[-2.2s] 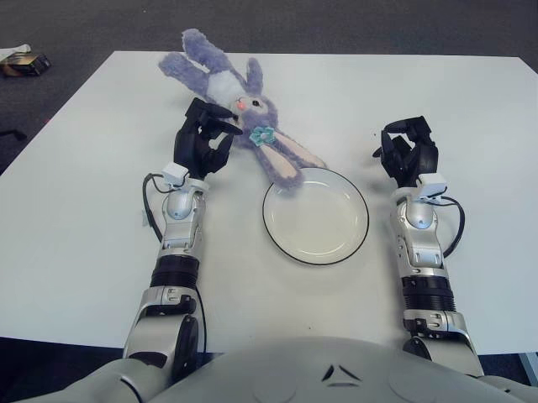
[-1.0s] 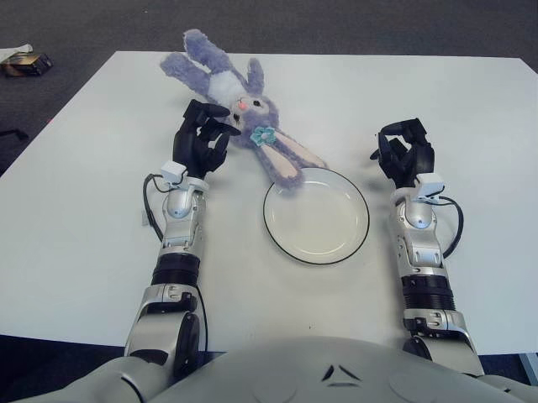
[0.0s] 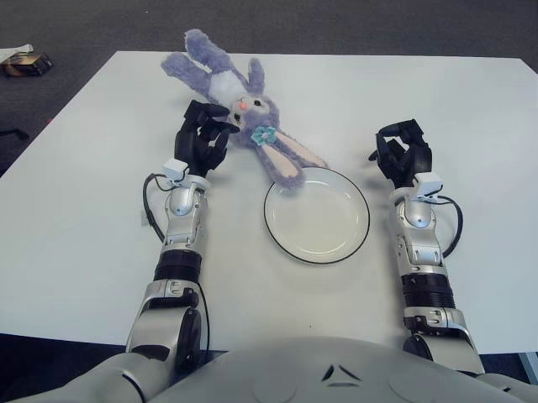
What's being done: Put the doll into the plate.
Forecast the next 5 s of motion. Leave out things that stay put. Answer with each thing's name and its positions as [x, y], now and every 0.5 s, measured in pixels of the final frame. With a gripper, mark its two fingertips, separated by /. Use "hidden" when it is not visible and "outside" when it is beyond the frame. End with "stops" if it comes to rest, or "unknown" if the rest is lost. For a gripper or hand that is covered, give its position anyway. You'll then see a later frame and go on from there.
left gripper: [227, 132]/[240, 130] [223, 128]/[232, 122] [219, 123]/[224, 113] [225, 130]/[224, 106] [231, 132]/[226, 99] [232, 130]/[231, 80] [228, 125]/[230, 62] [224, 120]/[231, 50] [221, 117]/[234, 48] [220, 117]/[238, 50] [222, 121]/[245, 58]
right gripper: [377, 135]/[380, 132] [376, 135]/[378, 131] [374, 134]/[377, 131] [372, 134]/[375, 131] [370, 135]/[372, 132] [368, 136]/[370, 132] [365, 137]/[368, 134] [363, 138]/[366, 136] stops

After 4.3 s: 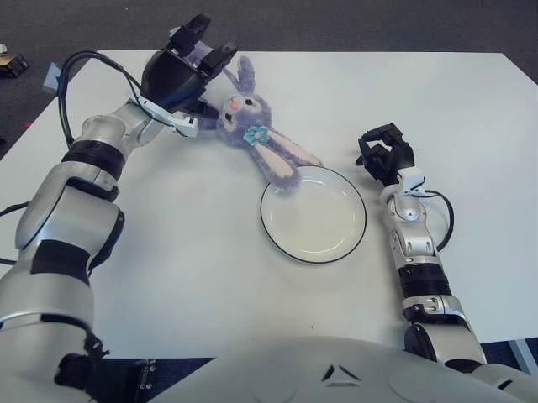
left gripper: [219, 115]/[235, 47] [221, 119]/[242, 55] [224, 123]/[249, 62] [227, 127]/[254, 69] [225, 131]/[252, 75] [224, 134]/[249, 81] [222, 137]/[248, 85] [221, 138]/[248, 85] [221, 139]/[252, 85] [224, 136]/[256, 85] [226, 133]/[258, 86]

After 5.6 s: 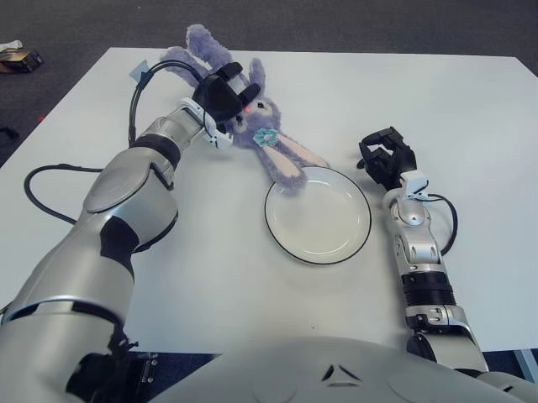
purple plush rabbit doll: [244, 107] [244, 107] [244, 107] [245, 110] [246, 112] [247, 114] [251, 118] [255, 123] [265, 126] [276, 130] [285, 131]
left gripper: [227, 131]/[259, 88] [232, 127]/[257, 91] [235, 124]/[256, 92] [236, 123]/[250, 91] [237, 123]/[243, 90] [239, 122]/[236, 89] [243, 122]/[240, 94] [246, 123]/[245, 99] [259, 120]/[256, 101] [275, 116]/[269, 103] [287, 114]/[280, 102]
right gripper: [361, 144]/[364, 141] [359, 144]/[362, 141] [358, 144]/[361, 142] [357, 145]/[360, 142] [356, 145]/[360, 142] [356, 145]/[359, 142] [355, 147]/[359, 143] [354, 148]/[358, 143] [354, 152]/[359, 144] [355, 155]/[360, 145] [356, 157]/[361, 146]

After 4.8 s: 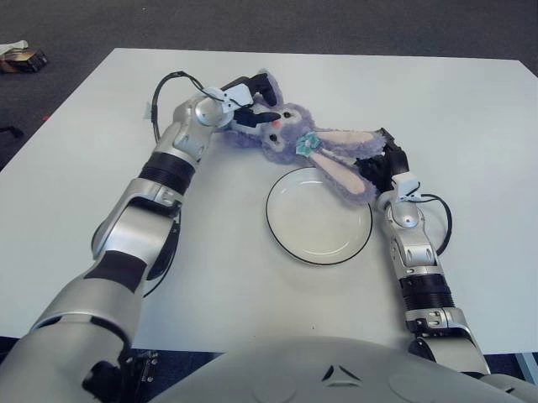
purple plush rabbit doll: [281, 131] [292, 132] [298, 131] [303, 132] [307, 133] [311, 132] [314, 128] [316, 125] stops
left gripper: [280, 116]/[274, 103] [298, 110]/[290, 100] [311, 105]/[300, 94] [313, 102]/[302, 93] [316, 100]/[303, 92] [317, 94]/[304, 89] [317, 85]/[303, 83] [315, 77]/[303, 80] [313, 66]/[302, 75] [312, 58]/[302, 69] [316, 55]/[307, 67]
right gripper: [356, 156]/[361, 146] [356, 157]/[361, 146] [356, 154]/[361, 143] [373, 144]/[381, 135] [391, 134]/[400, 127] [401, 117]/[416, 106] [397, 97]/[417, 75] [374, 103]/[391, 76] [344, 122]/[353, 92] [339, 128]/[341, 92] [336, 130]/[340, 94]

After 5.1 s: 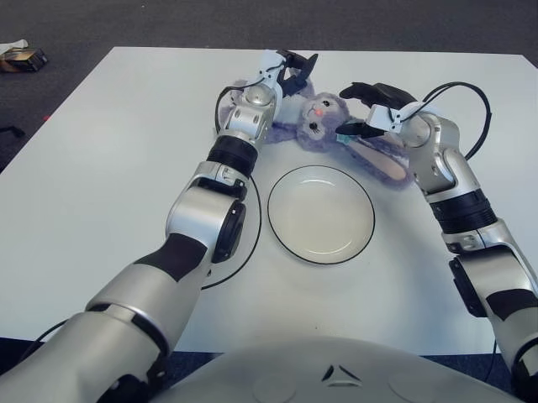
purple plush rabbit doll: [317, 123] [317, 123] [314, 122] [310, 121] [306, 121] [298, 121] [291, 120] [288, 120] [291, 120] [295, 120] [302, 120]
left gripper: [317, 55]/[308, 66] [315, 55]/[307, 66] [317, 55]/[308, 66] [318, 55]/[309, 66] [319, 56]/[309, 67] [319, 57]/[310, 68] [319, 58]/[310, 69] [318, 58]/[310, 69] [317, 57]/[308, 67] [309, 56]/[302, 65] [296, 55]/[291, 59]
right gripper: [335, 130]/[340, 95] [335, 130]/[345, 91] [329, 133]/[340, 94] [322, 136]/[336, 96] [316, 138]/[331, 99] [311, 139]/[326, 102] [306, 140]/[321, 104] [304, 139]/[319, 105] [308, 136]/[323, 104] [315, 136]/[328, 104] [325, 136]/[336, 103]

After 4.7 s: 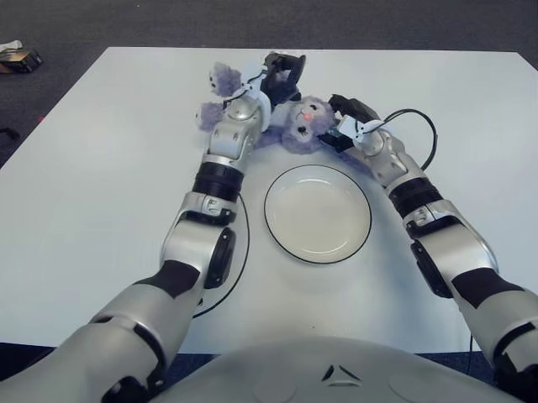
purple plush rabbit doll: [298, 120] [305, 121] [312, 122] [318, 124] [324, 126] [325, 128] [326, 129] [325, 130] stops
left gripper: [304, 55]/[298, 64] [291, 55]/[286, 57] [286, 69]/[282, 56] [285, 91]/[284, 59] [285, 113]/[285, 63] [278, 130]/[296, 73] [282, 136]/[309, 75] [290, 139]/[330, 79] [292, 138]/[335, 84] [285, 139]/[324, 91] [282, 141]/[317, 96]
right gripper: [318, 137]/[330, 104] [330, 136]/[341, 103] [340, 137]/[349, 103] [347, 140]/[355, 103] [355, 143]/[362, 104] [356, 145]/[362, 106] [356, 146]/[363, 107] [355, 147]/[361, 107] [354, 148]/[359, 106] stops

